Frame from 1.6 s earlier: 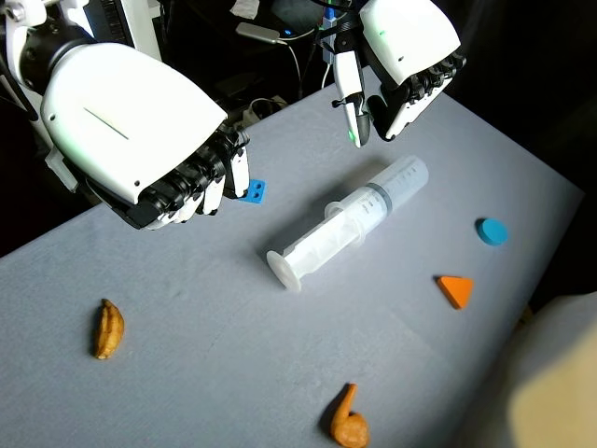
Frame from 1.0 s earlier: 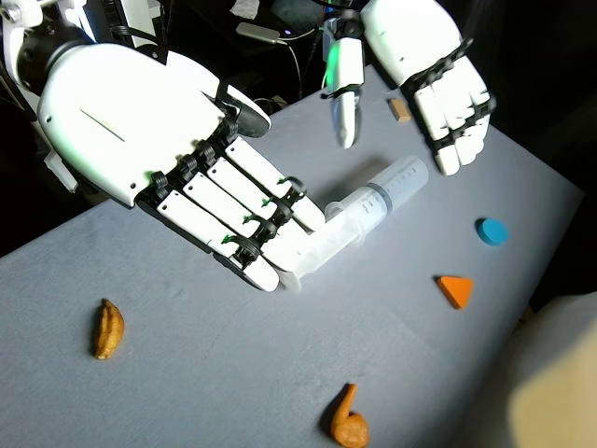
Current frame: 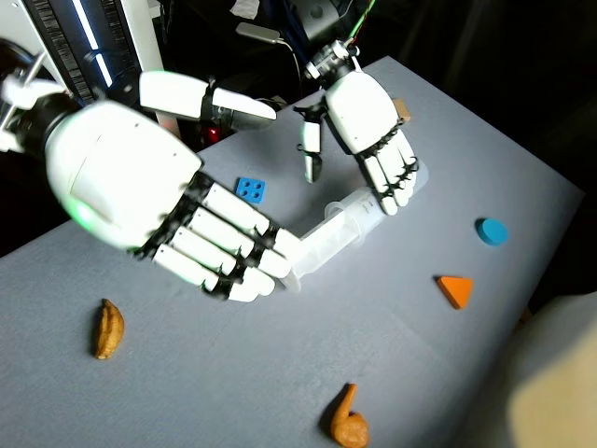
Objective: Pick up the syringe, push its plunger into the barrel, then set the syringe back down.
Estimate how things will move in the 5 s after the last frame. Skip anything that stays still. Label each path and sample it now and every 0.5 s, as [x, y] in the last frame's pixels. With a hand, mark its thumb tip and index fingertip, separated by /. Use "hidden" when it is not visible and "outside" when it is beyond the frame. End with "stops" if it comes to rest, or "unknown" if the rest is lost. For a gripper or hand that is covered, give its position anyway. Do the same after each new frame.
large clear plastic syringe: [351, 220] [351, 220] [351, 220] [351, 220] [351, 220] [351, 221] [349, 222] [345, 219] [350, 215] [354, 211] [360, 209]
left robot hand: [273, 116]/[302, 252] [276, 109]/[305, 253] [278, 105]/[310, 250] [277, 112]/[316, 239] [263, 134]/[290, 260] [252, 146]/[277, 260] [254, 145]/[278, 256] [253, 147]/[273, 263] [254, 145]/[266, 269] [255, 142]/[260, 275] [262, 144]/[261, 278]
right robot hand: [312, 181]/[392, 213] [320, 189]/[399, 217] [327, 198]/[402, 224] [325, 208]/[396, 236] [330, 215]/[400, 240] [333, 215]/[397, 241] [330, 216]/[384, 238] [327, 214]/[376, 232] [333, 204]/[379, 235] [339, 195]/[382, 237] [344, 190]/[385, 238]

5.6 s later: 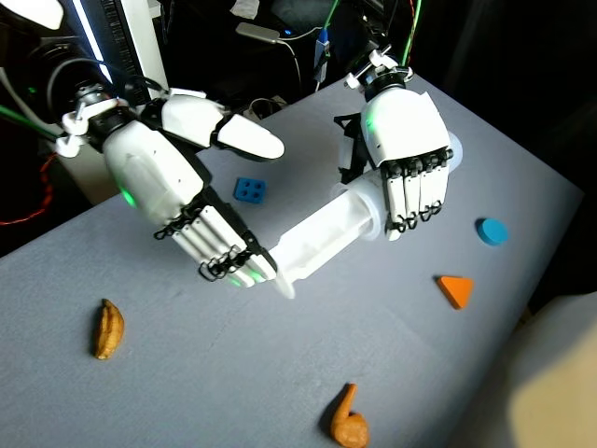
large clear plastic syringe: [367, 210] [390, 201] [402, 192] [411, 185] [419, 178] [396, 189] [372, 205] [354, 217] [346, 224] [339, 232] [335, 239]
left robot hand: [282, 151]/[274, 274] [323, 138]/[317, 262] [343, 126]/[341, 242] [359, 109]/[360, 223] [370, 89]/[375, 203] [315, 93]/[336, 213] [272, 122]/[290, 247] [261, 142]/[282, 248] [255, 150]/[278, 249] [251, 156]/[274, 250] [250, 158]/[273, 251]
right robot hand: [348, 190]/[391, 239] [366, 189]/[411, 233] [368, 189]/[412, 233] [369, 188]/[413, 232] [370, 186]/[415, 231] [347, 191]/[387, 243] [326, 209]/[365, 258] [307, 222]/[345, 268] [300, 229]/[335, 273] [292, 236]/[330, 282] [289, 234]/[350, 286]

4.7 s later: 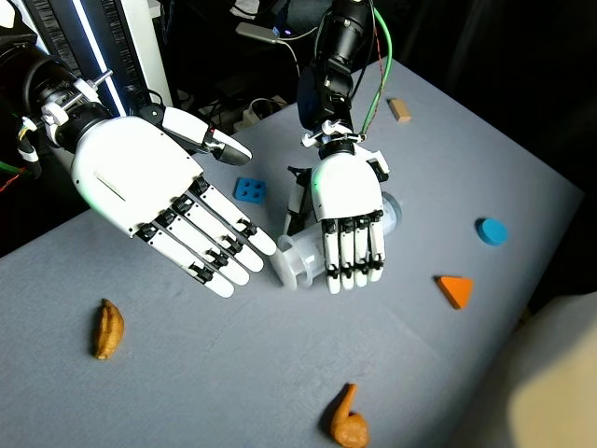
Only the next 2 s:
left robot hand: [250, 158]/[273, 251] [250, 158]/[273, 251] [249, 155]/[271, 246] [242, 146]/[256, 222] [220, 161]/[240, 203]
right robot hand: [287, 239]/[335, 292] [289, 230]/[361, 282] [319, 219]/[412, 255] [346, 201]/[418, 211] [370, 183]/[396, 172]

